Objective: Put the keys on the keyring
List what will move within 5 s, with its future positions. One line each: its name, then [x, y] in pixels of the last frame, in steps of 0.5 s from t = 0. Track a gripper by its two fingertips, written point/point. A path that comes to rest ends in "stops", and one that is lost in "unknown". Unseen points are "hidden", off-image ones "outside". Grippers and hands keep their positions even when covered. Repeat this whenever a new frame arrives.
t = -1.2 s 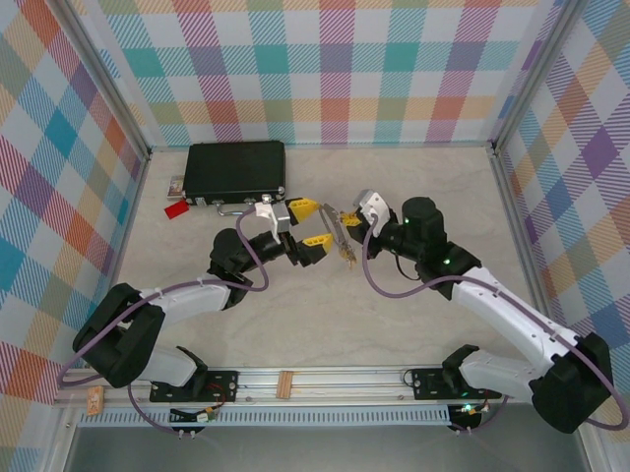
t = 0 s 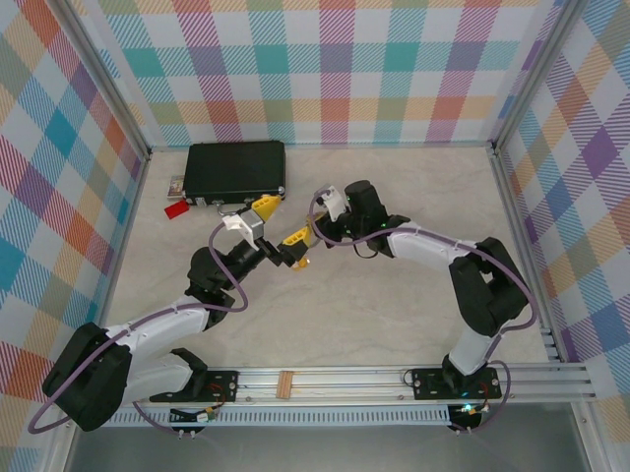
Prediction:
metal keyring plate with yellow keys: [310, 237] [317, 246] [324, 259] [333, 216] [332, 234] [334, 237] [336, 240] [338, 243] [343, 251] [348, 255] [351, 255]
robot's right gripper: [313, 224]/[313, 224] [326, 234]/[327, 234] [333, 242]/[333, 242] [331, 217]/[331, 217] [337, 232]/[337, 232] [342, 237]/[342, 237] [345, 242]/[345, 242] [353, 255]/[353, 255] [361, 267]/[361, 267] [368, 273]/[369, 272] [377, 273]/[383, 271]

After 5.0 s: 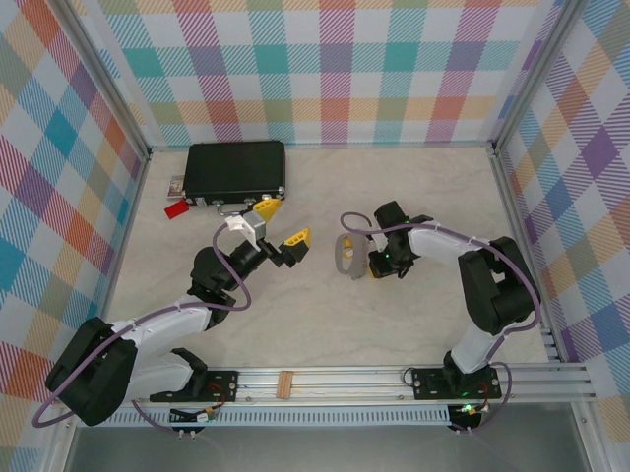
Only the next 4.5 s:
metal keyring plate with yellow keys: [351, 255] [351, 255] [351, 255] [355, 255] [363, 254] [370, 254] [377, 253] stops
robot's left gripper: [280, 202]/[307, 227] [280, 202]/[306, 227] [280, 202]/[306, 227] [280, 202]/[306, 227] [279, 201]/[306, 226] [280, 202]/[307, 227] [275, 202]/[304, 216] [222, 212]/[258, 209] [188, 239]/[222, 232] [195, 240]/[228, 235]
robot's right gripper: [377, 273]/[382, 271] [374, 266]/[385, 263] [373, 267]/[375, 266] [375, 269]/[376, 269] [392, 264]/[396, 265] [400, 259]/[410, 261] [399, 239]/[432, 244] [415, 226]/[451, 228] [422, 229]/[457, 231] [417, 230]/[450, 230]

